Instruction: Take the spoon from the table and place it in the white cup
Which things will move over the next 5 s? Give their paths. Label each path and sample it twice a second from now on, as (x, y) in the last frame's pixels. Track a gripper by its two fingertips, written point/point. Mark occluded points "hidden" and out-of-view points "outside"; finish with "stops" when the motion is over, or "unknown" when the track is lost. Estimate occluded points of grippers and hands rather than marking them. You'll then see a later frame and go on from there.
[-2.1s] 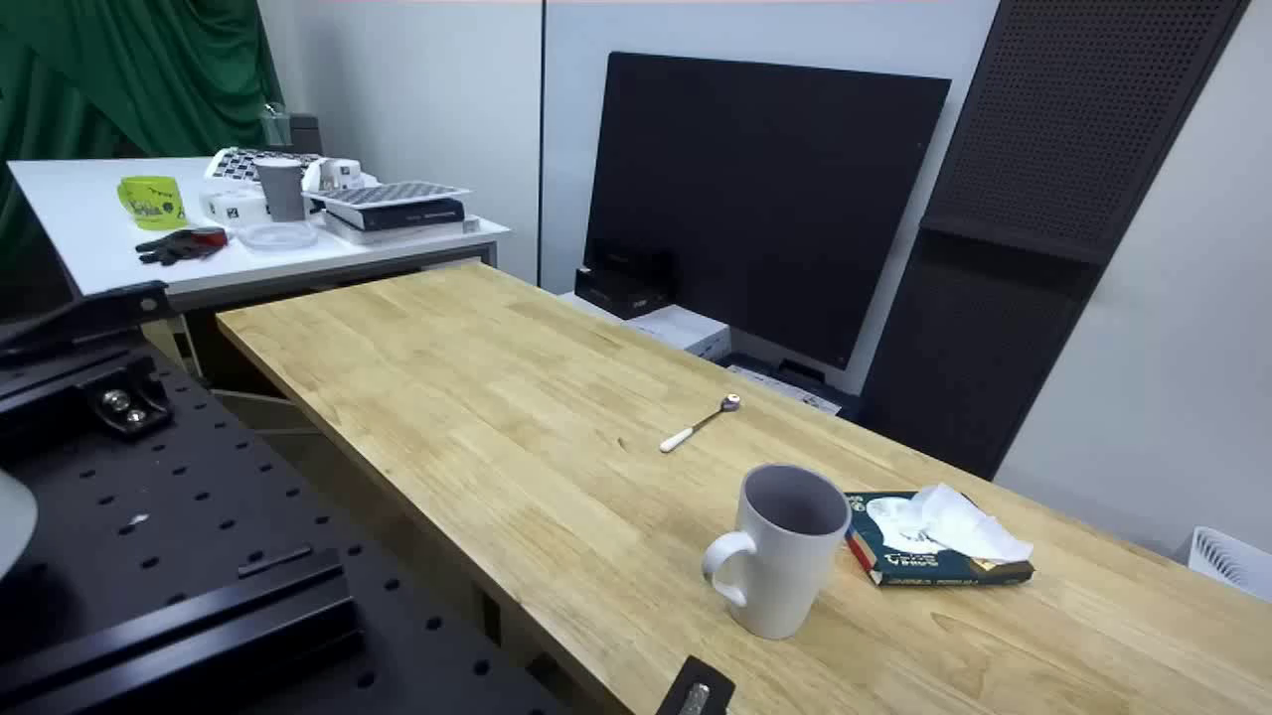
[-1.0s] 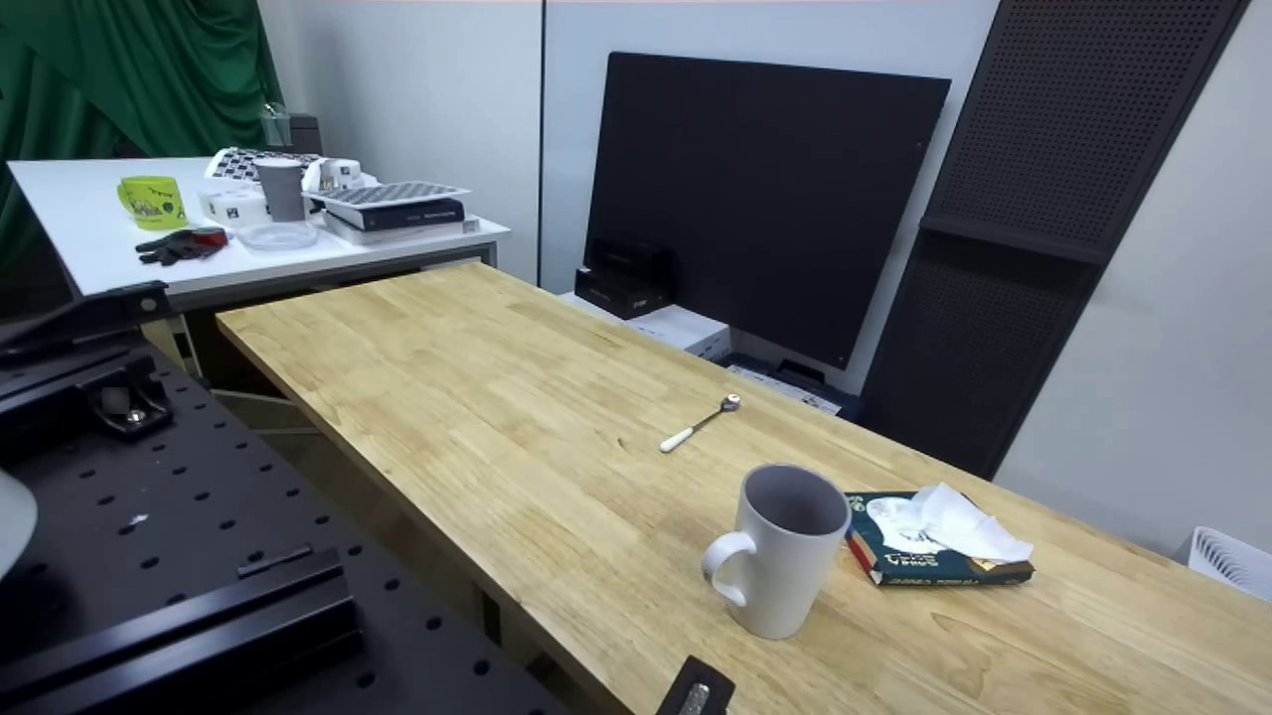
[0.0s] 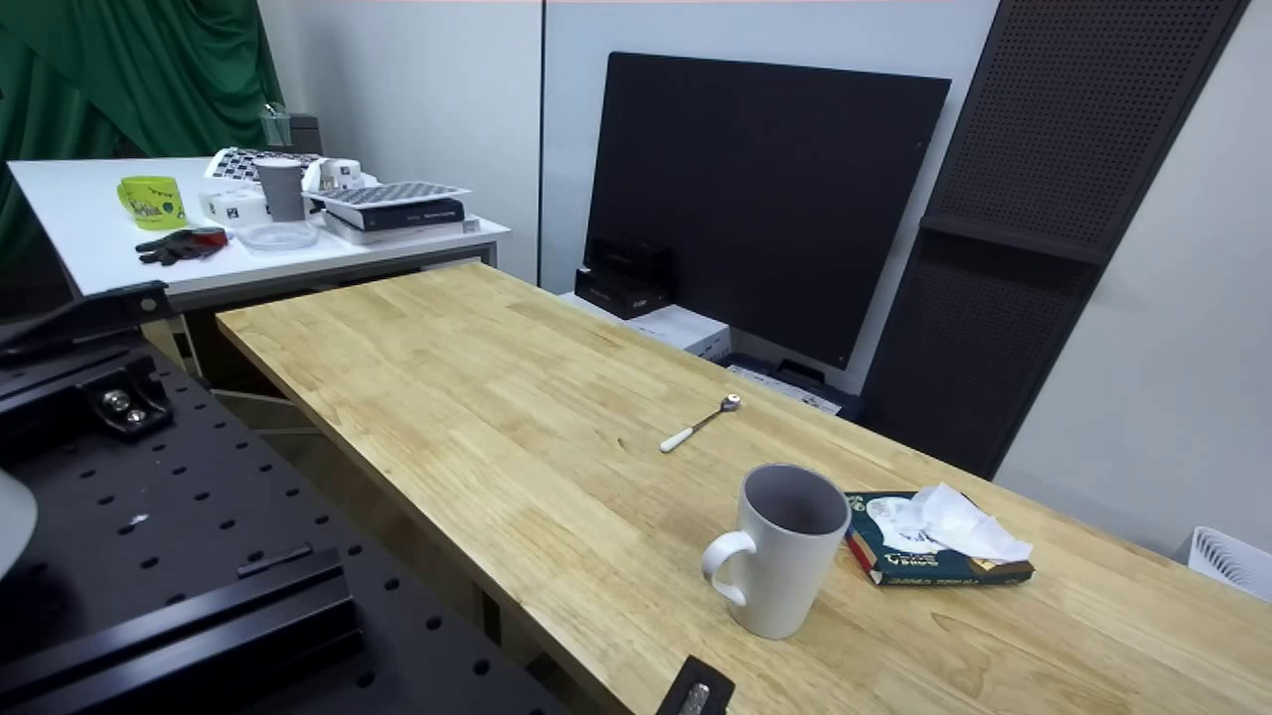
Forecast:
gripper: outside (772, 59)/(684, 53) (779, 122)/(699, 112) (787, 140)/(710, 129) (786, 141)/(709, 130) (786, 142)/(709, 131) (785, 144)/(708, 132) (781, 146)/(706, 133) (774, 255)/(703, 234) (767, 300)/(698, 276) (757, 313)/(690, 291)

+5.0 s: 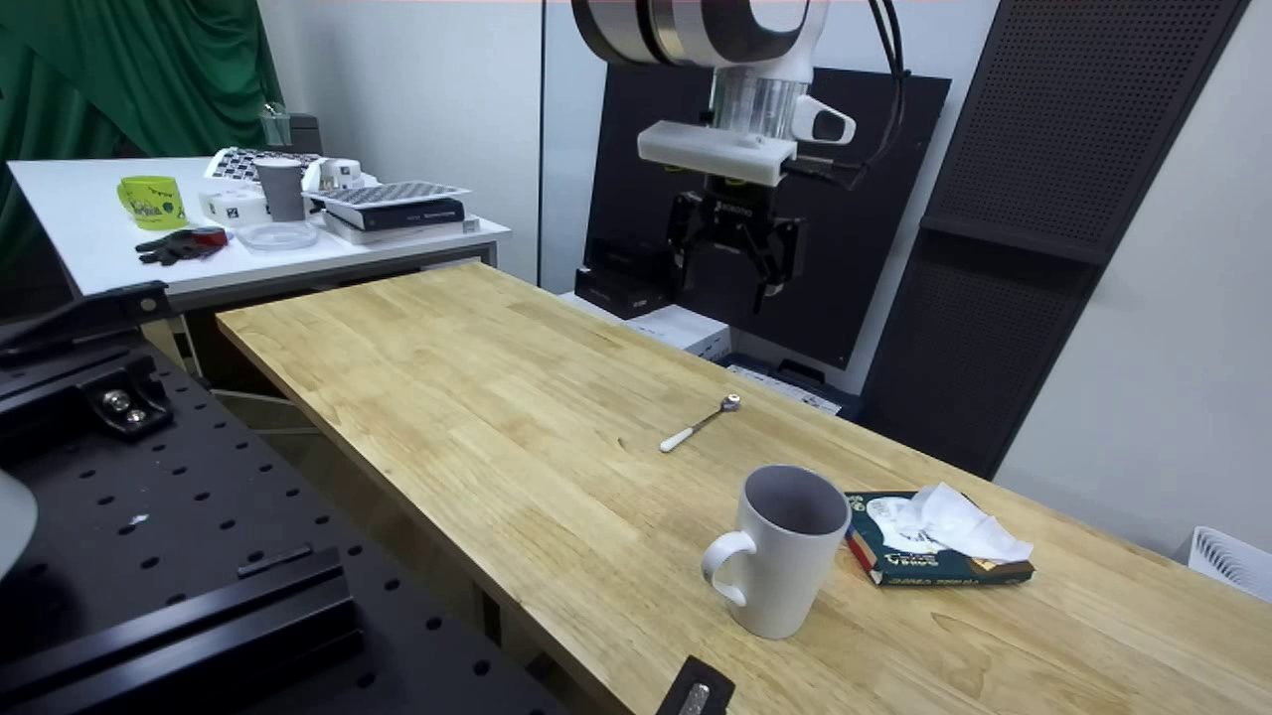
gripper: (757, 313)/(690, 291) (730, 345)/(667, 321) (736, 359)/(673, 335) (737, 360)/(674, 336) (743, 356)/(680, 332) (737, 371)/(677, 347) (732, 393)/(674, 368) (723, 415)/(665, 389) (710, 429)/(654, 402) (702, 443)/(647, 416) (692, 448)/(661, 433)

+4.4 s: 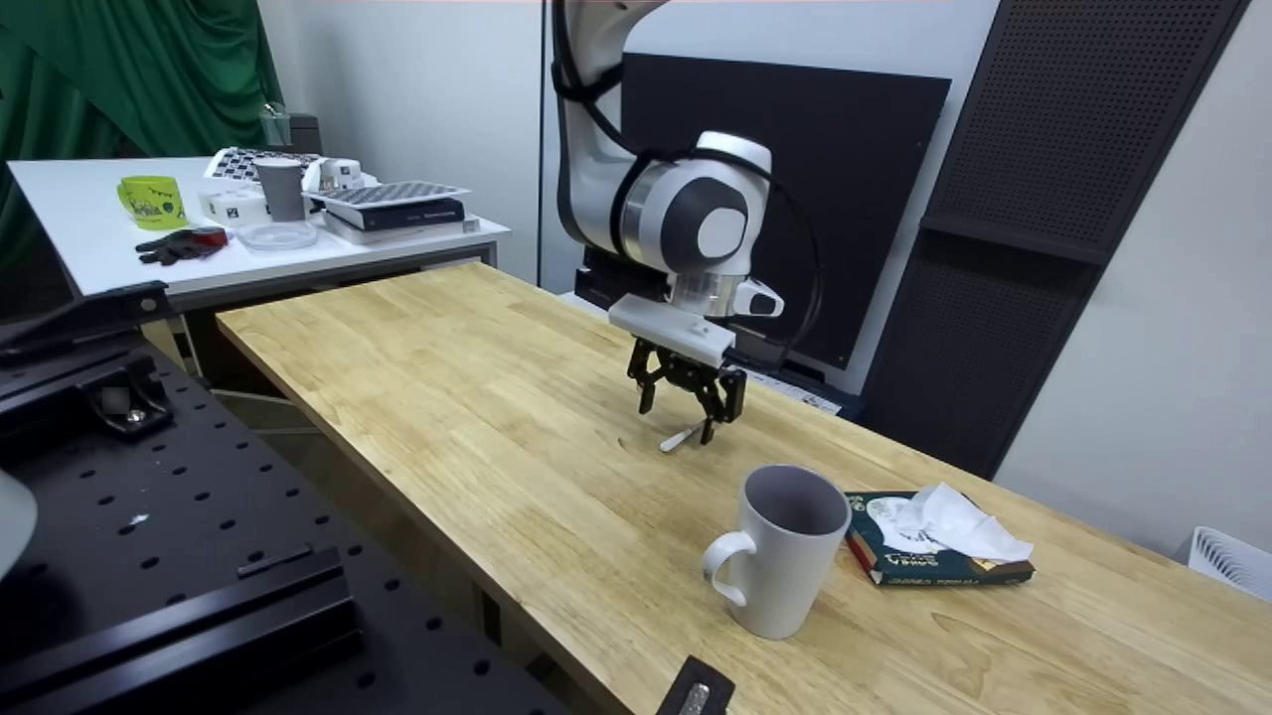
small metal spoon with white handle: (700, 423) (702, 425) (704, 427) (709, 426) (728, 409) (746, 393) (753, 367) (736, 326) (709, 287) (700, 273) (726, 313)
gripper: (704, 441)/(648, 414) (692, 449)/(656, 431) (687, 444)/(678, 440) (693, 444)/(685, 439) (712, 420)/(704, 415) (739, 402)/(731, 397) (733, 376)/(725, 369) (714, 328)/(706, 320) (686, 282)/(681, 273) (653, 247)/(652, 237) (673, 300)/(675, 286)

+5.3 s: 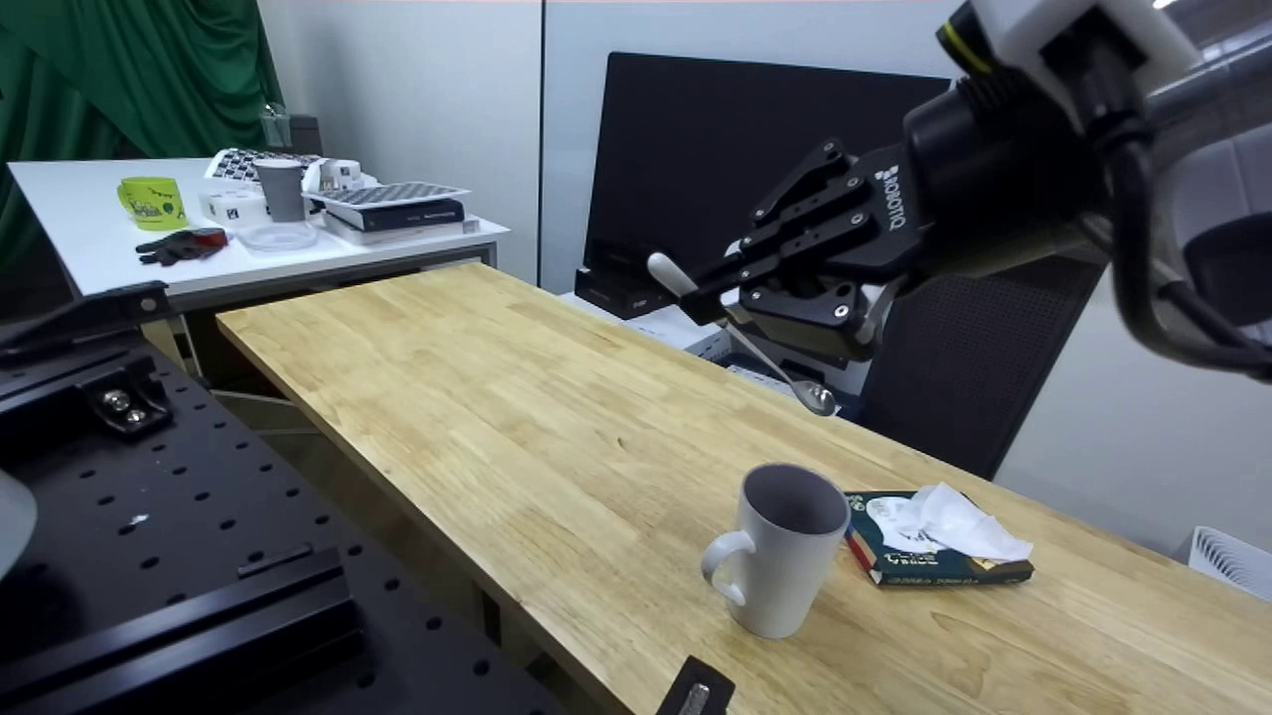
small metal spoon with white handle: (739, 334) (756, 332) (768, 334) (774, 340) (780, 345) (773, 360) (757, 381) (757, 400) (755, 413) (750, 425) (754, 437)
gripper: (693, 315)/(695, 300) (698, 322)/(700, 307) (753, 303)/(754, 288) (771, 316)/(772, 300) (756, 326)/(757, 310) (739, 346)/(740, 331) (726, 368)/(727, 354) (727, 390)/(728, 376) (726, 400)/(727, 386) (714, 413)/(715, 399) (720, 422)/(721, 408)

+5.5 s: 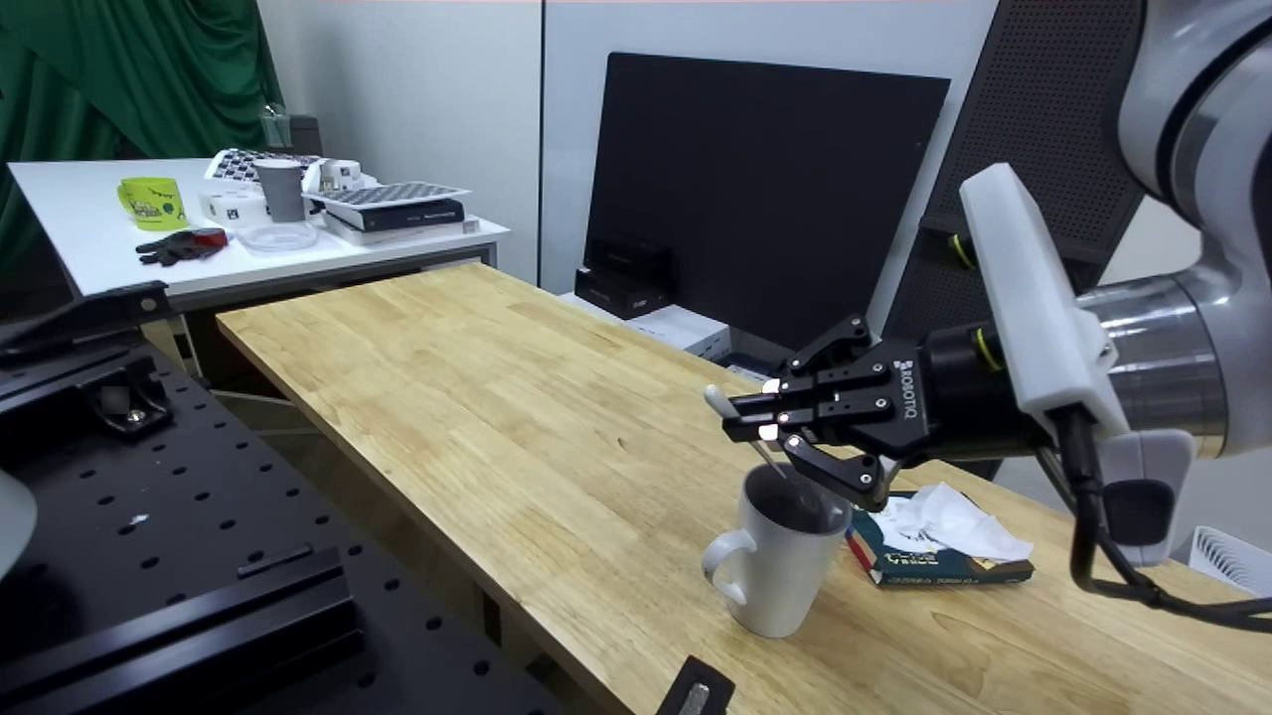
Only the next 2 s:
small metal spoon with white handle: (761, 449) (770, 461) (789, 513) (804, 530) (815, 530)
gripper: (730, 435)/(731, 421) (738, 445)/(739, 431) (749, 462)/(753, 420) (770, 478)/(766, 385) (855, 513)/(793, 412)

